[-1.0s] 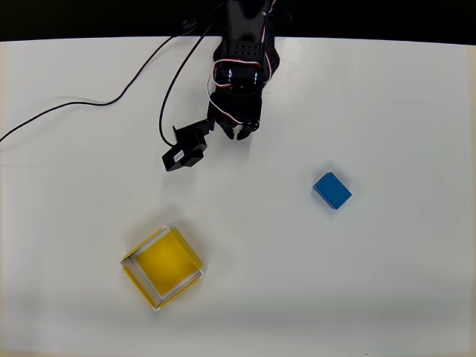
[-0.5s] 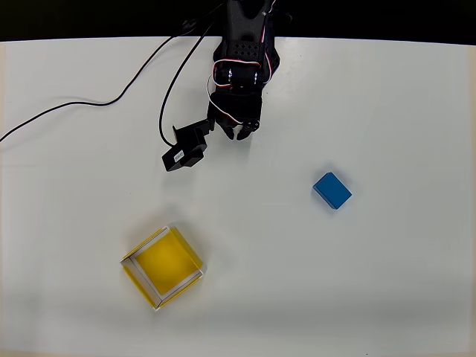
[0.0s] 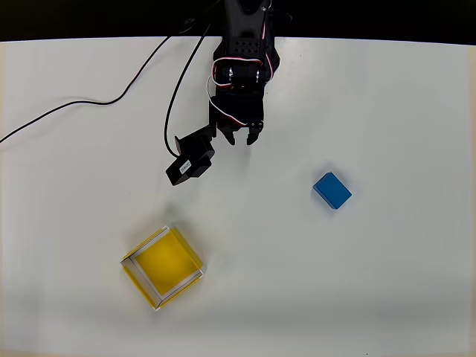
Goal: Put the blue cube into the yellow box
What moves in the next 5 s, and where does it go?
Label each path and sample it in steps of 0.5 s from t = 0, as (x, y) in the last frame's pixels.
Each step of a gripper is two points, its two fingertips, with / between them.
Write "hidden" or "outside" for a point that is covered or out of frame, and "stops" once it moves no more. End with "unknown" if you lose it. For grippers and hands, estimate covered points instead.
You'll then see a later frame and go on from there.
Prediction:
blue cube: (332, 190) (332, 190) (332, 190) (332, 190) (332, 190) (332, 190) (332, 193) (318, 211) (271, 243) (173, 259) (145, 265)
gripper: (234, 145)/(244, 145) (255, 174)/(295, 168) (288, 198)/(329, 184) (308, 205)/(344, 188) (316, 205)/(349, 187) (320, 203)/(349, 185) (317, 199)/(340, 188) (315, 202)/(332, 194) (262, 254)/(282, 248) (160, 267)/(182, 270) (132, 268)/(152, 274)

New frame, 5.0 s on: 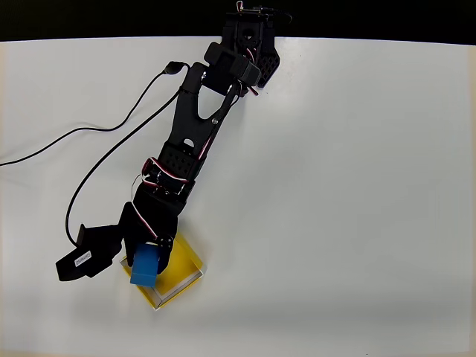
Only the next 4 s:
blue cube: (145, 265) (155, 271) (158, 265) (161, 259) (164, 254) stops
gripper: (132, 268)/(152, 274) (142, 277)/(165, 285) (148, 282)/(179, 291) (186, 272)/(200, 274) (243, 206)/(253, 205) (236, 166)/(242, 165) (235, 142)/(237, 142) stops

